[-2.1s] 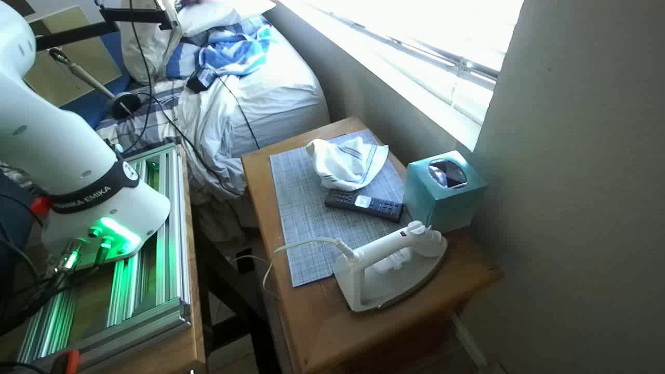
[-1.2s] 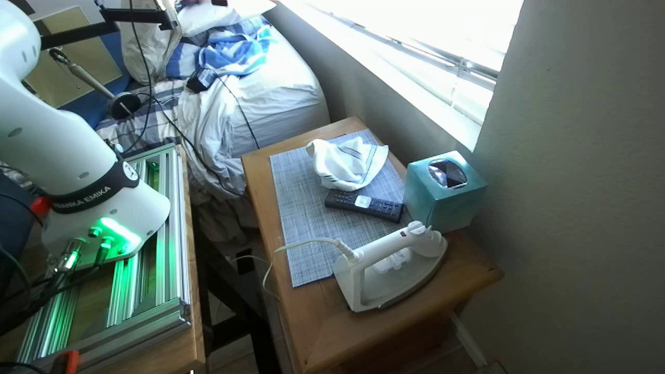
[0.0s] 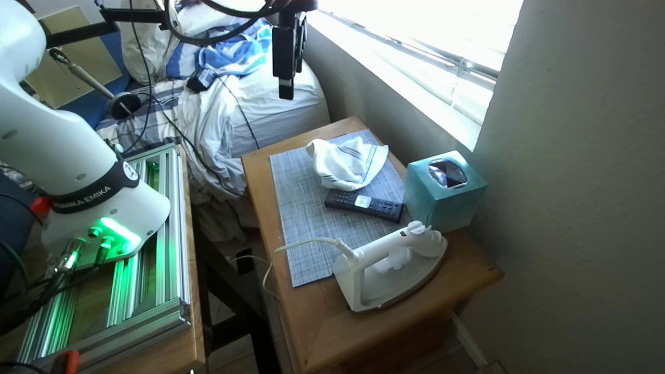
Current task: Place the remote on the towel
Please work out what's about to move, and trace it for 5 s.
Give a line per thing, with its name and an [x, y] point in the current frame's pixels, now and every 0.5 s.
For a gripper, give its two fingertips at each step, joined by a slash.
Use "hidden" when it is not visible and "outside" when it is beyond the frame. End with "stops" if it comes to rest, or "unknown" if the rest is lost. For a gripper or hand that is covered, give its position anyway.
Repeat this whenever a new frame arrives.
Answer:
gripper: [288, 98]/[297, 74] [314, 110]/[329, 82] [320, 156]/[346, 132] [313, 179]/[335, 156] [319, 173]/[338, 149] [344, 194]/[361, 168] [346, 198]/[363, 171] [360, 213]/[377, 186] [362, 218]/[378, 191] [366, 215]/[379, 190] [370, 217]/[380, 196]

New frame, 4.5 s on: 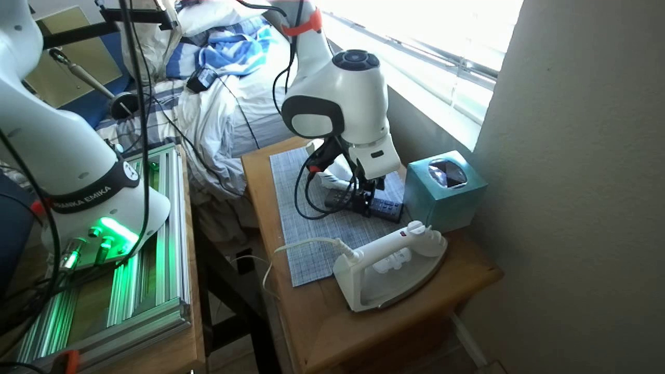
black remote control: [364, 205] [364, 204] [365, 203] [356, 200] [348, 192] [341, 179] [347, 194] [350, 203] stops
gripper: [367, 215]/[379, 190] [370, 217]/[380, 196] [373, 216]/[380, 201] [364, 219]/[372, 205] [349, 200]/[357, 185] [335, 182]/[344, 168] [347, 197]/[355, 182] [357, 215]/[366, 196] [360, 212]/[372, 187] [357, 214]/[370, 189] [357, 218]/[367, 198]

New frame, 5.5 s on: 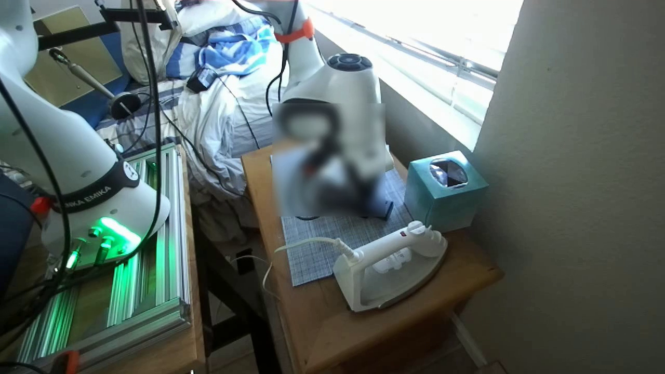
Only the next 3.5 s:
black remote control: [354, 201] [346, 190] [336, 167] [328, 148] [335, 148] [338, 160] stops
gripper: [364, 216]/[371, 201] [354, 206]/[362, 192] [346, 182]/[353, 168] [341, 158]/[345, 145] [348, 160]/[352, 147] [350, 173]/[353, 160] [352, 174]/[356, 155] [342, 173]/[347, 148]

